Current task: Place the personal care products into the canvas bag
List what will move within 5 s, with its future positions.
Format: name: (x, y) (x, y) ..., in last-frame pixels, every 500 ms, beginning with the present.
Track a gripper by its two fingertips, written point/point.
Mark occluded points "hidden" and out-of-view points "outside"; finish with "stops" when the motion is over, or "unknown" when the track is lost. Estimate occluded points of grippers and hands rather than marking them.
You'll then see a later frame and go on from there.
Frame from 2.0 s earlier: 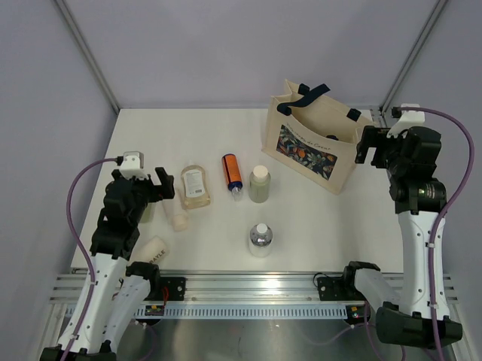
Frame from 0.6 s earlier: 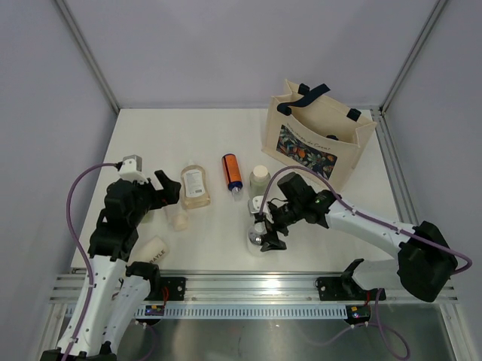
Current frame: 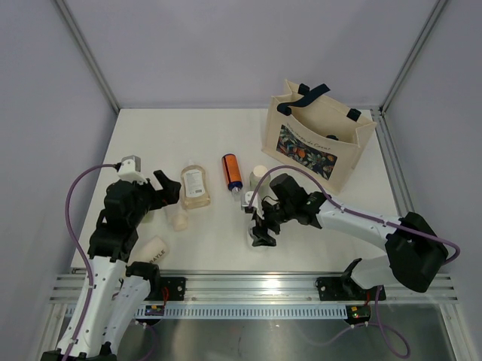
silver bottle with white cap: (261, 240) (264, 225) (274, 166) (339, 96) (329, 124) hidden hidden hidden hidden hidden hidden
pale green bottle with cream cap: (259, 185) (259, 185) (259, 185) (259, 185) (259, 185) (259, 185) (259, 185) (260, 184) (289, 135) (314, 115) (308, 124)
robot's left gripper: (154, 188)/(179, 183) (155, 189)/(179, 183) (156, 190)/(180, 183) (157, 190)/(181, 184) (193, 193)/(213, 193) (233, 191)/(253, 205) (248, 174)/(269, 188) (256, 173)/(272, 181) (276, 130)/(291, 132) (310, 85)/(322, 85) (300, 101)/(317, 107)
robot's right gripper: (253, 244)/(252, 222) (256, 235)/(258, 216) (263, 166)/(273, 150) (330, 77)/(349, 68) (318, 123)/(335, 116) (316, 139)/(336, 131) (329, 113)/(352, 100) (322, 152)/(343, 137) (330, 173)/(352, 164) (330, 187)/(352, 179) (329, 190)/(351, 181)

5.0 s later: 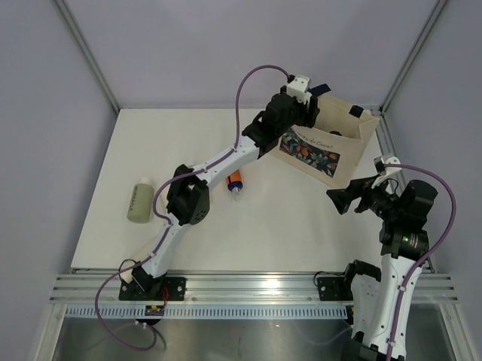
pale green bottle with cream cap: (307, 124) (307, 135) (310, 139) stops
orange and navy bottle: (233, 175) (233, 175) (233, 175) (233, 175) (233, 175) (233, 177) (234, 180) (242, 170) (274, 139) (313, 107) (320, 111)
robot's left gripper: (299, 101)/(317, 108) (297, 105)/(321, 113) (286, 90)/(311, 98) (180, 143)/(208, 149) (161, 204)/(185, 200) (163, 207)/(189, 203) (164, 208)/(189, 204) (164, 207)/(189, 203) (166, 208)/(191, 204) (170, 206)/(194, 202) (172, 205)/(196, 201)
robot's right gripper: (329, 190)/(351, 181) (327, 191)/(349, 181) (316, 191)/(330, 174) (253, 191)/(268, 175) (219, 166)/(240, 160) (226, 177)/(239, 174) (225, 191)/(236, 184) (230, 179)/(238, 169) (265, 131)/(279, 124) (309, 98)/(326, 93) (306, 126)/(315, 114)

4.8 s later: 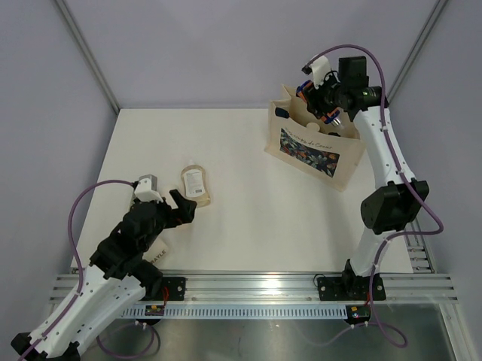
orange and navy bottle: (319, 104) (320, 119) (319, 123) hidden hidden hidden hidden hidden hidden hidden hidden
flat amber bottle with white label: (194, 185) (194, 185) (194, 185) (194, 185) (194, 185) (203, 182) (219, 182) (238, 188) (244, 184) (248, 179) (249, 174)
robot's left gripper: (171, 206)/(195, 202) (176, 205)/(200, 202) (181, 206)/(206, 201) (184, 179)/(209, 174) (180, 187)/(203, 183) (193, 187)/(207, 185) (221, 186)/(235, 180) (239, 191)/(247, 181) (248, 187)/(254, 176) (246, 183)/(253, 170) (247, 182)/(252, 165)
robot's right gripper: (309, 109)/(321, 97) (311, 135)/(320, 122) (314, 135)/(330, 120) (327, 113)/(348, 96) (317, 136)/(337, 121) (314, 144)/(333, 129) (309, 157)/(325, 142) (268, 192)/(273, 179) (242, 182)/(263, 176) (240, 184)/(258, 182) (243, 182)/(253, 181)

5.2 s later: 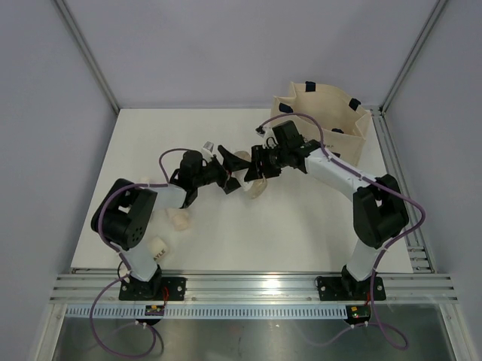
flat amber bottle with white label: (249, 173) (254, 158) (260, 140) (288, 111) (332, 85) (327, 116) (328, 133) hidden hidden hidden hidden
slim cream lotion bottle: (175, 208) (175, 208) (175, 208) (175, 208) (175, 208) (175, 208) (175, 208) (175, 208) (183, 206) (220, 194) (243, 185)
robot's left gripper: (247, 180)/(253, 164) (247, 162)/(256, 150) (248, 148)/(257, 140) (235, 143)/(246, 138) (206, 163)/(222, 161) (166, 187)/(189, 180) (161, 210)/(184, 198) (163, 211)/(185, 200) (172, 211)/(190, 203) (222, 194)/(232, 189) (248, 188)/(251, 181)
robot's right gripper: (246, 179)/(255, 178) (252, 165)/(258, 165) (261, 148)/(265, 151) (295, 113)/(297, 117) (338, 82)/(341, 86) (333, 116)/(342, 115) (331, 120)/(341, 117) (338, 109)/(338, 109) (318, 129)/(337, 112) (265, 180)/(273, 177) (254, 180)/(268, 177)

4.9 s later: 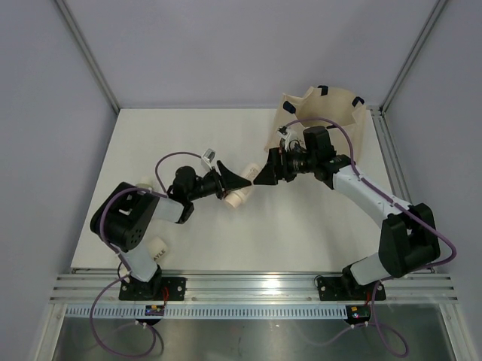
slim cream lotion bottle: (242, 186) (251, 178) (259, 175) (280, 143) (321, 95) (320, 114) (314, 123) hidden hidden hidden hidden
olive green bottle with cream cap: (141, 201) (141, 201) (141, 201) (141, 201) hidden hidden (141, 201) (141, 201) (151, 199) (182, 199) (214, 204)
robot's left gripper: (247, 189)/(250, 181) (256, 179)/(258, 172) (262, 174)/(264, 169) (252, 164)/(258, 162) (201, 160)/(221, 161) (161, 192)/(184, 181) (132, 195)/(157, 181) (125, 195)/(149, 186) (138, 196)/(157, 191) (182, 191)/(194, 181) (216, 198)/(224, 186)
robot's right gripper: (255, 182)/(267, 178) (253, 163)/(268, 171) (248, 155)/(258, 163) (267, 128)/(273, 139) (330, 64)/(339, 74) (301, 110)/(318, 106) (293, 134)/(310, 123) (313, 122)/(332, 111) (310, 142)/(325, 130) (283, 185)/(285, 172) (232, 208)/(247, 196)

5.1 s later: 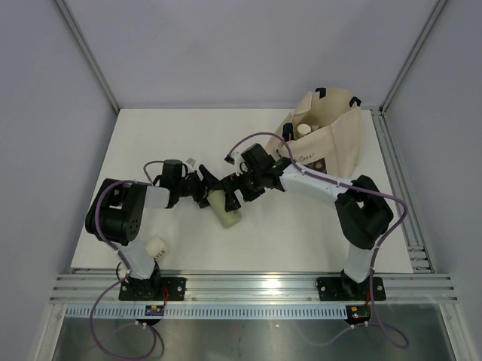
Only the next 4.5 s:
olive green bottle with cream cap: (221, 205) (236, 199) (242, 195) (248, 191) (276, 149) (314, 106) (324, 108) (322, 123) (316, 124) (316, 124)
robot's left gripper: (221, 198)/(228, 186) (229, 195)/(234, 182) (231, 191)/(234, 177) (224, 167)/(233, 152) (209, 162)/(224, 152) (181, 154)/(203, 150) (149, 179)/(174, 171) (145, 217)/(163, 195) (146, 237)/(160, 211) (156, 254)/(160, 227)
robot's right gripper: (227, 209)/(244, 199) (226, 209)/(241, 195) (231, 211)/(239, 197) (240, 204)/(245, 192) (258, 157)/(266, 146) (297, 110)/(313, 103) (311, 109)/(329, 113) (312, 123)/(332, 129) (317, 116)/(342, 112) (304, 137)/(323, 126)

